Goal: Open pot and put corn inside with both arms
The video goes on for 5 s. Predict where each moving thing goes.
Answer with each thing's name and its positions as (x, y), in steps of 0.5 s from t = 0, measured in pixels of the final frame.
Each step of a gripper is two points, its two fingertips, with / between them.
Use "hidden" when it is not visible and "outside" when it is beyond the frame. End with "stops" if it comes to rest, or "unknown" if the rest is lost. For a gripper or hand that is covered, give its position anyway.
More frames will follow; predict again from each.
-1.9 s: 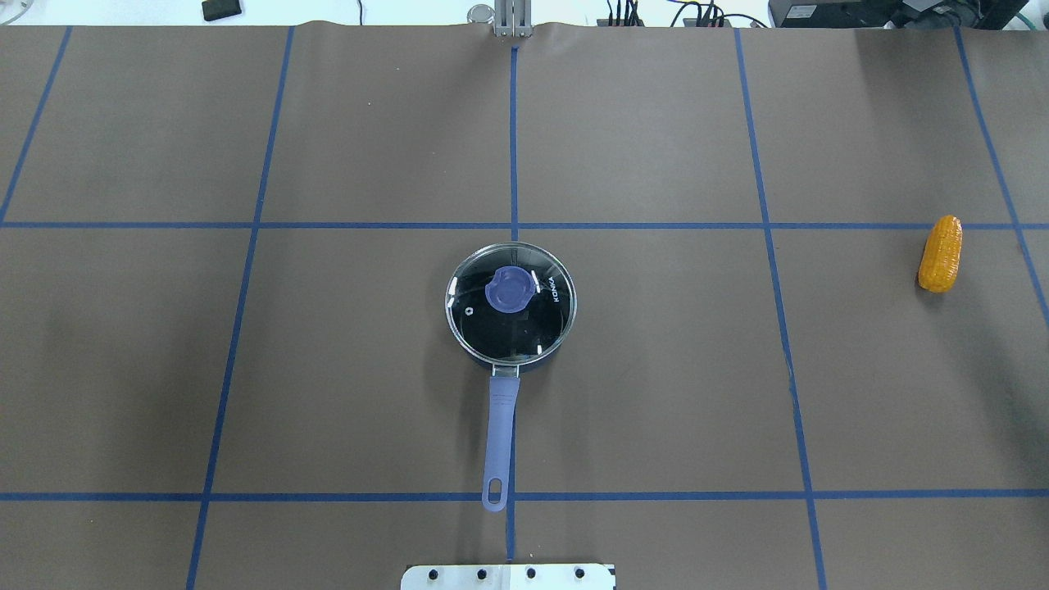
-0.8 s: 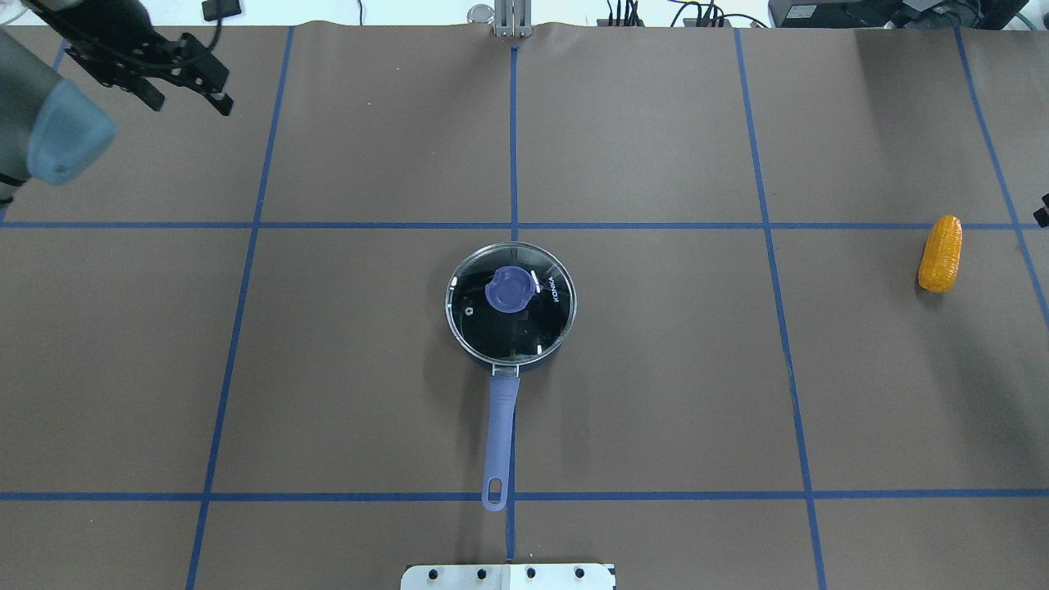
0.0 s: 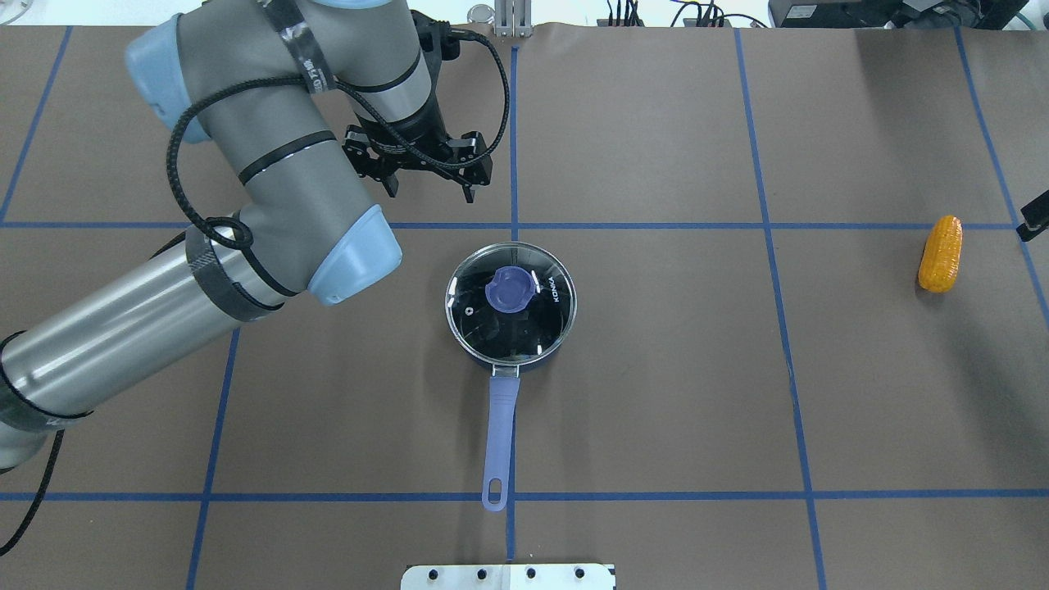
yellow corn cob: (941, 254) (941, 254) (941, 254) (941, 254) (941, 254) (941, 254) (945, 255) (944, 250) (926, 231) (899, 202) (873, 178)
robot's left gripper: (399, 190)/(469, 196) (458, 203)/(530, 208) (467, 214)/(538, 220) (466, 214)/(537, 221) (465, 215)/(536, 222) (463, 216)/(534, 223) (463, 216)/(533, 223) (462, 217)/(532, 224) (464, 227)/(534, 235) (475, 255)/(543, 267) (480, 274)/(547, 289)
robot's right gripper: (1026, 233)/outside (980, 226)/(1043, 222) (948, 229)/(1008, 228) (940, 234)/(1000, 236) (926, 246)/(985, 246) (927, 252)/(987, 250) (926, 256)/(979, 254) (929, 252)/(952, 251) (911, 234)/(934, 232) (882, 202)/(905, 201) (855, 173)/(880, 173)

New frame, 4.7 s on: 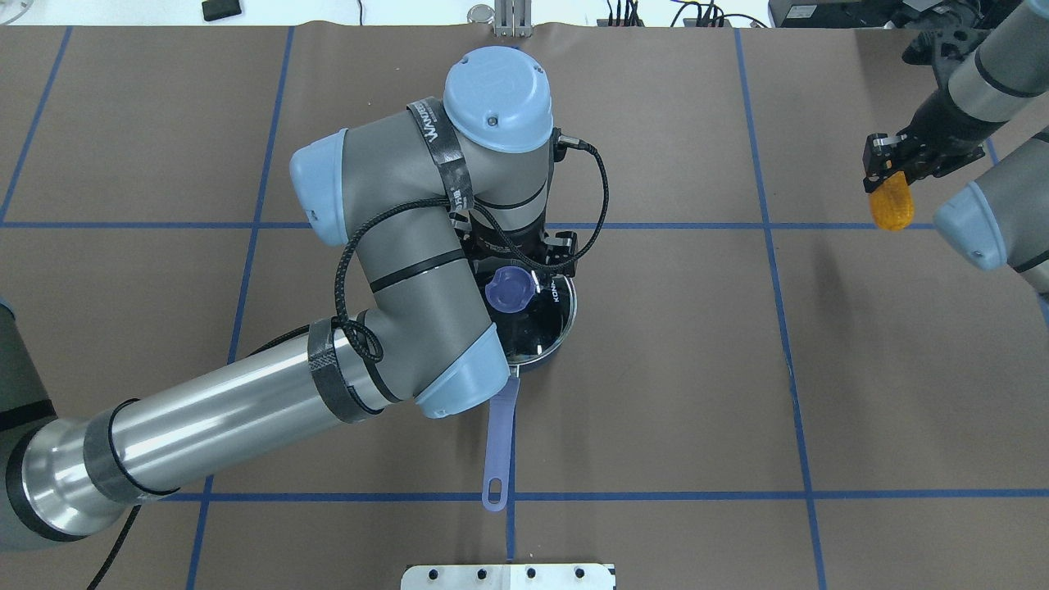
glass lid with blue knob: (511, 303) (511, 303) (511, 303) (510, 302) (500, 293) (432, 247) (334, 206) (257, 197) (204, 224) (176, 250) (178, 257)
yellow corn cob: (887, 188) (864, 173) (849, 173) (834, 179) (781, 196) (656, 239) (558, 286) (512, 305) (498, 312) (488, 313) (488, 313)
robot's left gripper: (478, 265)/(546, 278) (477, 278)/(542, 293) (478, 283)/(542, 299) (486, 287)/(540, 301) (476, 278)/(522, 289) (414, 230)/(459, 242) (305, 185)/(345, 201) (229, 171)/(266, 191) (172, 209)/(205, 230) (147, 235)/(180, 253) (148, 245)/(181, 263)
robot's right gripper: (869, 187)/(894, 187) (842, 167)/(868, 167) (828, 168)/(854, 168) (822, 170)/(848, 171) (769, 188)/(795, 189) (640, 223)/(667, 227) (545, 271)/(572, 274) (498, 287)/(524, 288) (473, 284)/(535, 286) (477, 255)/(545, 261) (486, 243)/(554, 250)

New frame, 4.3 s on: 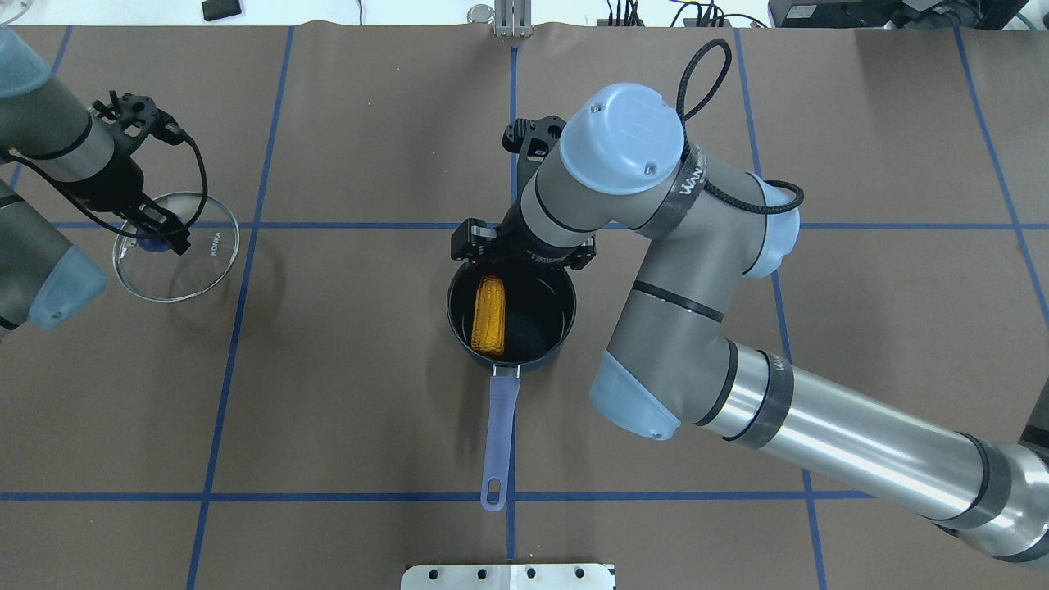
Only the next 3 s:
glass lid with blue knob: (175, 247) (178, 254) (180, 261) stops
robot's left gripper: (152, 227)/(185, 247) (145, 241)/(177, 259) (139, 232)/(181, 254) (28, 143)/(85, 163) outside outside outside
robot's right gripper: (472, 267)/(540, 272) (484, 246)/(552, 253) (493, 231)/(562, 239) (564, 175)/(630, 185) (708, 146)/(774, 148) (879, 163)/(949, 154) (1027, 170)/outside

